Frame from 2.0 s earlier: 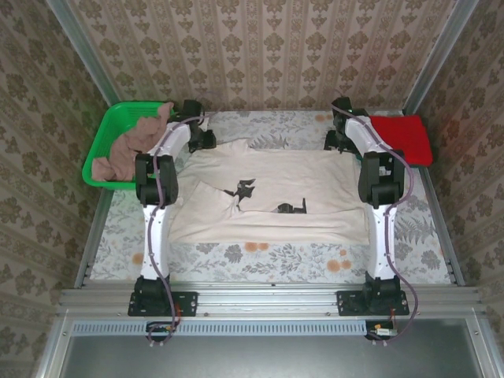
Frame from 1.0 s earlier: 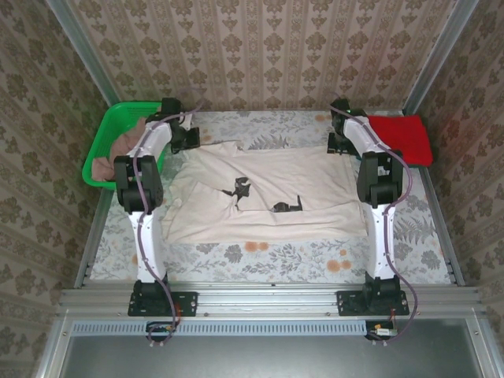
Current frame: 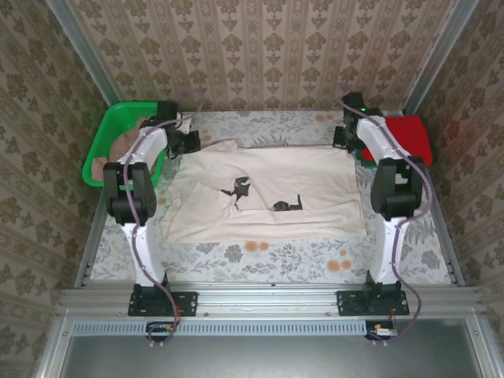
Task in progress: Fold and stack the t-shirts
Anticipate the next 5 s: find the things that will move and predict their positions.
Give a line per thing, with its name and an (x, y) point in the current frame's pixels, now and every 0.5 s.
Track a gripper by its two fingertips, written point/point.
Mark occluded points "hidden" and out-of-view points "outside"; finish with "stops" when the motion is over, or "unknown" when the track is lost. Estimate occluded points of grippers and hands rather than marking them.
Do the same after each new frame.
cream t-shirt: (264, 195) (265, 208) stops
robot's left gripper: (199, 148)/(199, 148) (191, 181)/(191, 181) (185, 192)/(185, 192) (183, 207)/(188, 205) (186, 201)/(197, 198) (189, 208)/(200, 206) (179, 205)/(193, 201) (196, 179)/(213, 179) (201, 190)/(206, 189) (202, 181)/(202, 181) (200, 178)/(200, 178)
robot's right gripper: (345, 147)/(346, 147) (355, 176)/(355, 176) (355, 181)/(355, 181) (354, 190)/(357, 191) (344, 183)/(351, 186) (328, 196)/(334, 197) (332, 206)/(337, 207) (340, 195)/(347, 197) (352, 200)/(361, 203) (355, 201)/(367, 205) (355, 205)/(361, 209)

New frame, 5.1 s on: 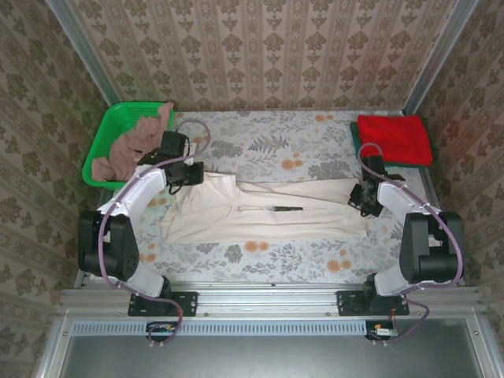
cream t-shirt: (264, 209) (262, 199) (264, 208) (265, 209) stops
robot's left gripper: (199, 177)/(200, 177) (197, 137)/(197, 137) (191, 186)/(191, 186) (194, 205)/(194, 205) (190, 207)/(197, 206) (193, 200)/(202, 199) (195, 222)/(206, 220) (191, 195)/(205, 191) (199, 197)/(210, 194) stops
robot's right gripper: (358, 206)/(361, 207) (358, 167)/(359, 167) (356, 189)/(357, 189) (354, 194)/(354, 195) (353, 195)/(357, 198) (335, 193)/(340, 195) (346, 196)/(358, 202) (252, 210)/(264, 205) (233, 223)/(241, 216) (240, 216)/(240, 216) (249, 224)/(256, 217)

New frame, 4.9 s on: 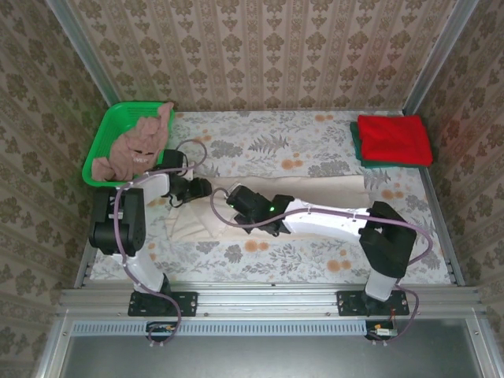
cream t-shirt: (269, 208) (269, 208) (270, 208) (271, 208) (272, 209) (274, 210) (282, 205) (283, 205) (289, 201) (278, 195) (273, 193)
robot's left gripper: (198, 196)/(209, 192) (197, 196)/(208, 193) (198, 203)/(210, 200) (207, 231)/(218, 230) (195, 233)/(208, 231) (212, 192)/(223, 190) (241, 146)/(252, 145) (222, 147)/(246, 147) (246, 170)/(267, 169) (254, 152)/(274, 154) (218, 168)/(242, 171)
robot's right gripper: (246, 211)/(247, 211) (248, 224)/(255, 216) (249, 203)/(258, 199) (279, 189)/(291, 188) (292, 187)/(305, 187) (302, 195)/(317, 195) (296, 215)/(317, 216) (305, 221)/(325, 221) (302, 222)/(322, 223) (273, 233)/(293, 233) (280, 204)/(300, 205)

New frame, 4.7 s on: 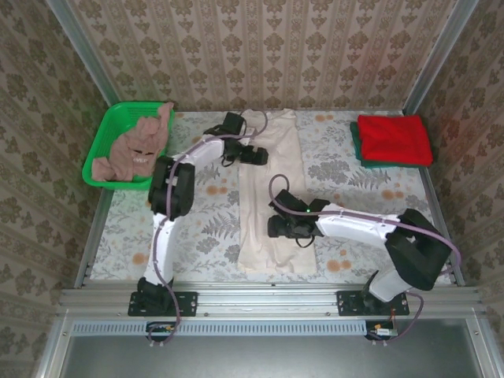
cream t-shirt: (273, 193) (273, 193) (273, 192) (273, 192) (273, 192) (273, 192) (273, 192) (273, 192) (272, 188) (272, 184) (271, 181)
robot's left gripper: (243, 158)/(264, 160) (225, 188)/(247, 193) (232, 218)/(239, 219) (234, 226)/(249, 228) (233, 262)/(245, 264) (242, 261)/(255, 263) (248, 262)/(253, 262) (242, 262)/(255, 263) (244, 263)/(252, 264) (257, 262)/(257, 262) (242, 235)/(242, 235)
robot's right gripper: (274, 229)/(295, 229) (282, 207)/(301, 208) (288, 205)/(301, 206) (293, 206)/(308, 208) (307, 251)/(323, 253) (310, 256)/(322, 258) (306, 260)/(315, 261) (306, 261)/(318, 263) (310, 265)/(318, 266) (311, 264)/(312, 264) (308, 231)/(308, 231)

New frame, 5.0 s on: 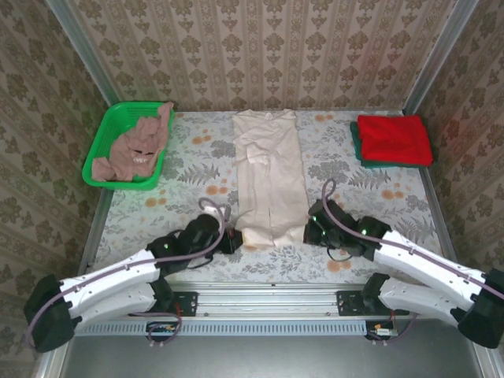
cream t-shirt: (271, 181) (271, 172) (270, 164) (270, 159) (270, 158) (270, 157) (270, 157) (270, 157) (270, 157) (274, 176) (276, 187)
robot's left gripper: (242, 236)/(243, 236) (244, 186)/(244, 186) (241, 164)/(242, 163) (243, 162)/(243, 162) (241, 155)/(246, 152) (234, 143)/(240, 140) (232, 166)/(240, 164) (241, 161)/(250, 160) (223, 161)/(244, 158) (221, 209)/(239, 206) (222, 225)/(243, 226)
robot's right gripper: (308, 232)/(308, 232) (301, 181)/(301, 181) (297, 157)/(297, 157) (302, 158)/(302, 159) (301, 152)/(307, 155) (271, 169)/(277, 169) (279, 146)/(285, 146) (286, 155)/(294, 155) (279, 198)/(286, 198) (281, 212)/(288, 211) (297, 233)/(309, 233)

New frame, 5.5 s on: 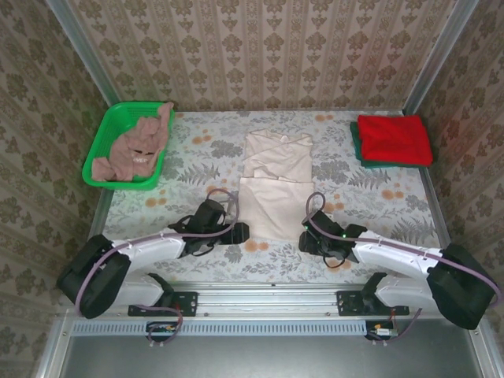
cream t-shirt: (276, 187) (276, 187) (277, 187) (272, 196) (272, 188) (271, 180) (271, 176) (270, 175) (270, 174) (270, 173) (251, 186)
robot's left gripper: (229, 232)/(247, 232) (236, 229)/(245, 229) (250, 228)/(252, 228) (244, 235)/(244, 235) (239, 184)/(240, 184) (241, 161)/(241, 160) (236, 155)/(244, 150) (258, 148)/(265, 147) (247, 151)/(255, 149) (265, 154)/(275, 156) (251, 188)/(259, 188)
robot's right gripper: (304, 243)/(316, 244) (304, 240)/(314, 242) (308, 239)/(309, 240) (312, 237)/(313, 237) (307, 181)/(307, 181) (300, 158)/(300, 158) (295, 146)/(302, 149) (287, 155)/(296, 158) (292, 157)/(304, 162) (290, 150)/(295, 152) (293, 144)/(305, 150)

